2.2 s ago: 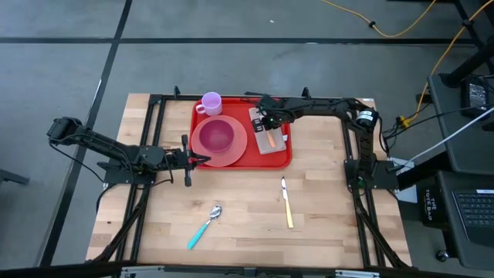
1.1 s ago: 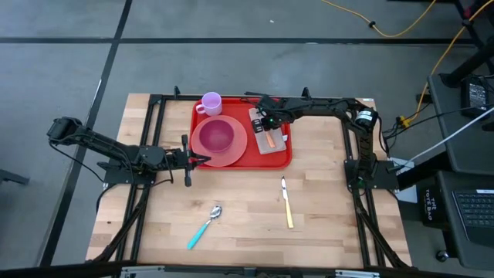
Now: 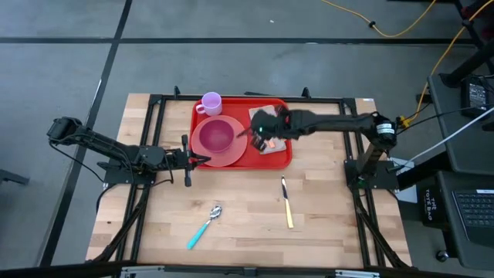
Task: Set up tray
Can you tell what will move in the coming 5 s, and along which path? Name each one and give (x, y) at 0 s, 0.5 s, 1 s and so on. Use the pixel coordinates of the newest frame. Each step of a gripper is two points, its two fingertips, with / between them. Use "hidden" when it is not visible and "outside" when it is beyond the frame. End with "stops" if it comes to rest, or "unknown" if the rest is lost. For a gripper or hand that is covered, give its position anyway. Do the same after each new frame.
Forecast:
spoon with turquoise handle: (205, 227) (205, 227) (205, 227) (205, 227) (205, 227) (205, 227) (205, 227) (205, 227) (206, 229) (210, 233) (213, 237)
robot's left gripper: (211, 159)/(211, 159) (209, 178)/(209, 178) (208, 193)/(208, 193) (208, 202)/(208, 203) (211, 197)/(208, 204) (216, 195)/(212, 203) (220, 199)/(215, 207) (222, 201)/(217, 209) (224, 205)/(218, 212) (221, 207)/(218, 211) (215, 212)/(214, 213)
robot's right gripper: (261, 127)/(263, 124) (256, 162)/(257, 158) (257, 169)/(258, 165) stops

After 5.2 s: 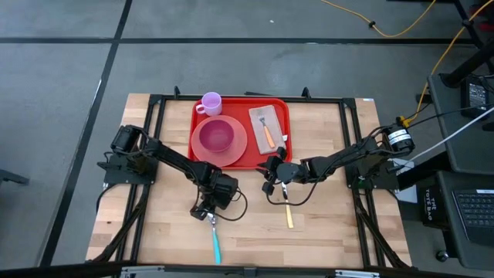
spoon with turquoise handle: (215, 239) (220, 216) (220, 189) (223, 165) (229, 144) (235, 123) stops
robot's left gripper: (214, 212)/(214, 212) (211, 198)/(211, 198) (204, 172)/(204, 172) (207, 143)/(207, 143) (215, 120)/(215, 120) (218, 109)/(218, 109) stops
robot's right gripper: (256, 169)/(257, 166) (256, 169)/(257, 165) (255, 160)/(257, 156) (248, 146)/(250, 142) (245, 130)/(247, 126) (241, 140)/(244, 133) (235, 132)/(240, 123) (233, 128)/(238, 121) (234, 128)/(239, 120) stops

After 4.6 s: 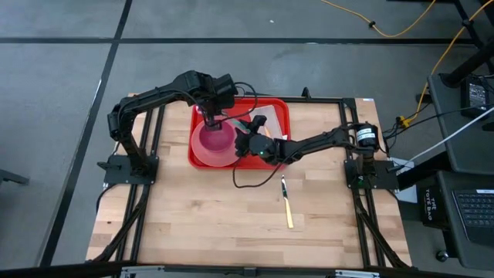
spoon with turquoise handle: (237, 124) (237, 124) (237, 124) (237, 124) (237, 124) (237, 124) (237, 124) (243, 122) (249, 126) (251, 128) (253, 129)
robot's left gripper: (217, 110)/(217, 110) (217, 110)/(217, 110) (218, 111)/(218, 111) (218, 113)/(218, 113) (217, 114)/(217, 114) (216, 111)/(216, 111) (214, 113)/(214, 113) (209, 114)/(209, 114) (215, 113)/(215, 113) (209, 135)/(209, 135) (206, 139)/(206, 139)
robot's right gripper: (236, 127)/(240, 119) (237, 125)/(240, 119) (236, 124)/(239, 119) (238, 122)/(239, 120) (238, 122)/(239, 120) (237, 122)/(238, 120) (238, 122)/(239, 120) (240, 120)/(242, 118) (250, 127)/(252, 125) (249, 132)/(251, 130) (252, 129)/(254, 128)

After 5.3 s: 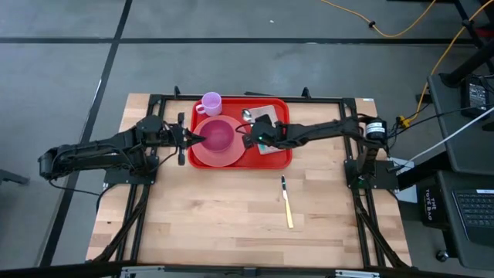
robot's left gripper: (206, 139)/(206, 139) (206, 139)/(206, 139) (206, 139)/(206, 139) (206, 139)/(206, 139) (206, 139)/(206, 139) (206, 139)/(206, 139) (206, 139)/(206, 139) (206, 139)/(206, 139) (206, 139)/(206, 139) (207, 147)/(207, 147) (207, 151)/(207, 151)
robot's right gripper: (252, 131)/(254, 130) (254, 131)/(257, 130) (257, 130)/(259, 129) (257, 131)/(259, 131) (256, 132)/(259, 131) (256, 131)/(260, 129) (255, 129)/(259, 128) (263, 123)/(267, 120) (271, 155)/(272, 153) (281, 195)/(282, 195) (288, 218)/(288, 218)

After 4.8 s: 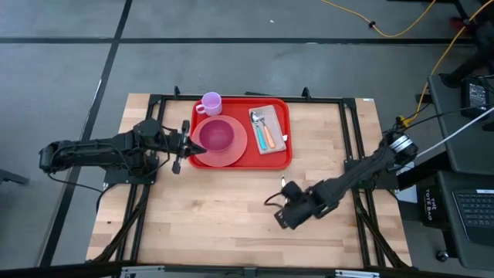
knife with yellow handle: (287, 202) (287, 202) (287, 202) (287, 202) (287, 202) (287, 202) (286, 202) (282, 203) (279, 205) (270, 197) (266, 185)
robot's right gripper: (287, 209)/(287, 209) (287, 217)/(288, 217) (286, 211)/(286, 211) (286, 213)/(294, 209) (285, 210)/(295, 206) (284, 207)/(293, 203) (282, 209)/(288, 206) (283, 207)/(285, 207) (280, 210)/(282, 209) (273, 200)/(274, 198) (266, 187)/(267, 185)

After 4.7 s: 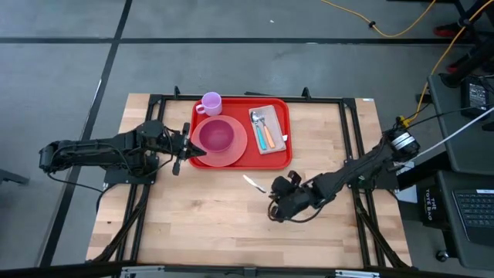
knife with yellow handle: (266, 193) (265, 180) (261, 162) (259, 147) (261, 132) (267, 118) (273, 116) (271, 122) stops
robot's left gripper: (206, 153)/(206, 154) (206, 153)/(206, 153) (207, 150)/(207, 150) (214, 143)/(214, 143) (215, 129)/(215, 129) stops
robot's right gripper: (270, 197)/(271, 195) (263, 182)/(264, 180) (258, 164)/(259, 162) (258, 148)/(258, 146) (258, 136)/(259, 134) (270, 118)/(271, 117) (273, 120)/(275, 120) (271, 124)/(273, 124) (275, 127)/(277, 126) stops

